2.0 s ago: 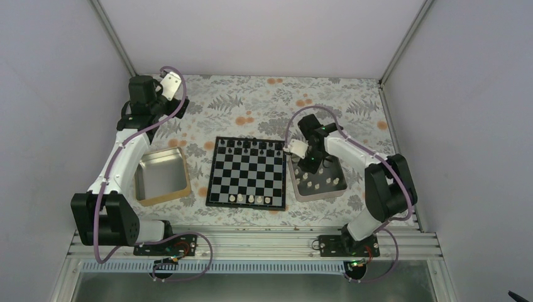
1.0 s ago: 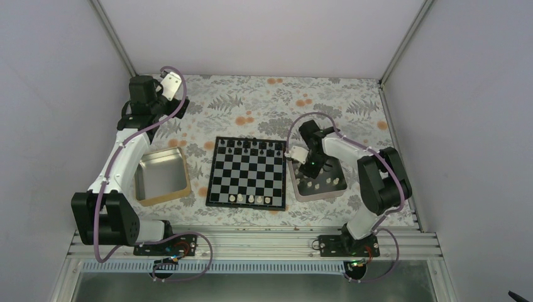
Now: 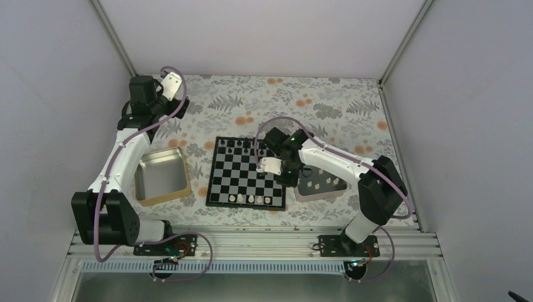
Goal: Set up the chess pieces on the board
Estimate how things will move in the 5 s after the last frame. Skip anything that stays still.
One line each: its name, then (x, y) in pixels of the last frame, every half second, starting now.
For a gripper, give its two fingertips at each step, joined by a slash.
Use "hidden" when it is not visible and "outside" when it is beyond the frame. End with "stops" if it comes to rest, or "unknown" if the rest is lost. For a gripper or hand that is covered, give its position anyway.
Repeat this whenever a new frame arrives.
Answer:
robot's right gripper: (284, 185)/(285, 181) (279, 201)/(279, 197) (276, 201)/(276, 198) (277, 205)/(277, 197) (297, 168)/(301, 158) (315, 164)/(320, 155) (306, 176)/(308, 167) (300, 184)/(301, 175) (298, 185)/(299, 176) (297, 182)/(297, 179) (303, 170)/(303, 168)

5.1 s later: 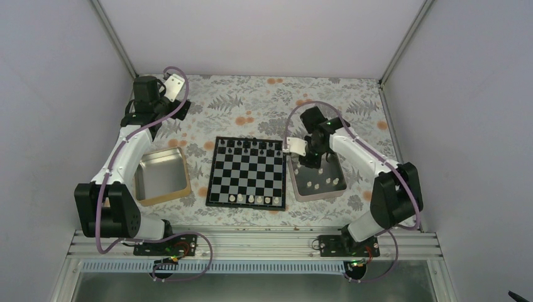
robot's right gripper: (301, 164)/(302, 161) (261, 160)/(261, 156) (228, 179)/(227, 176) (226, 189)/(224, 185) (224, 188)/(223, 184) (226, 179)/(226, 175) (225, 186)/(224, 181) (226, 190)/(225, 185) (224, 189)/(223, 187) (226, 191)/(225, 189) (224, 198)/(223, 196)

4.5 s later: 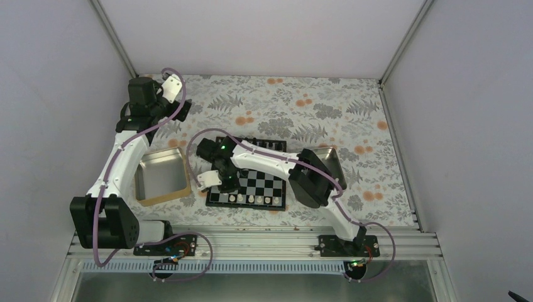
robot's right gripper: (225, 192)/(225, 190) (224, 198)/(224, 196) (223, 197)/(222, 194) (223, 198)/(222, 193) (258, 142)/(259, 135) (317, 159)/(320, 151) (315, 177)/(318, 168) (326, 171)/(331, 161) (333, 178)/(332, 163) (338, 185)/(334, 172) (339, 186)/(335, 175)

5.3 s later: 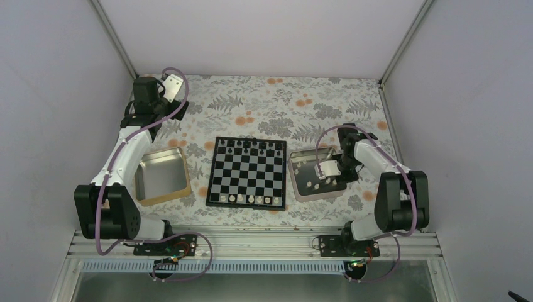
robot's left gripper: (160, 87)/(185, 100) (160, 88)/(185, 101) (159, 88)/(184, 101) (160, 87)/(185, 100) (161, 87)/(186, 101) (161, 85)/(186, 100) (151, 84)/(178, 98) stops
robot's right gripper: (339, 183)/(336, 174) (338, 182)/(336, 174) (338, 179)/(337, 177) (327, 161)/(326, 159) (275, 159)/(273, 157) (239, 164)/(238, 162) (222, 177)/(220, 176) (214, 189)/(212, 188) (215, 195)/(213, 194) stops

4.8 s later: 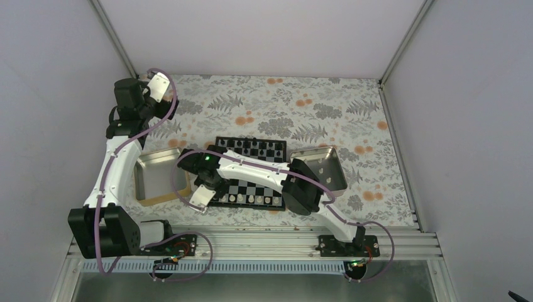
robot's right gripper: (215, 195)/(210, 193) (243, 157)/(237, 148) (313, 157)/(313, 148) (308, 159)/(308, 151) (306, 162)/(306, 154) (305, 160)/(305, 153) (304, 163)/(304, 159) (306, 162)/(306, 160) (285, 148)/(285, 147) (232, 164)/(231, 163) (220, 182)/(218, 181)

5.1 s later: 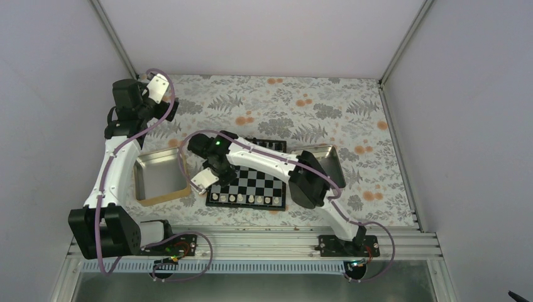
robot's right gripper: (218, 183)/(217, 182) (216, 189)/(215, 187) (217, 189)/(213, 184) (270, 150)/(268, 143) (302, 157)/(302, 150) (299, 162)/(298, 156) (300, 163)/(300, 157) (299, 161)/(299, 160) (279, 154)/(279, 153) (240, 175)/(239, 174) (223, 186)/(222, 184)

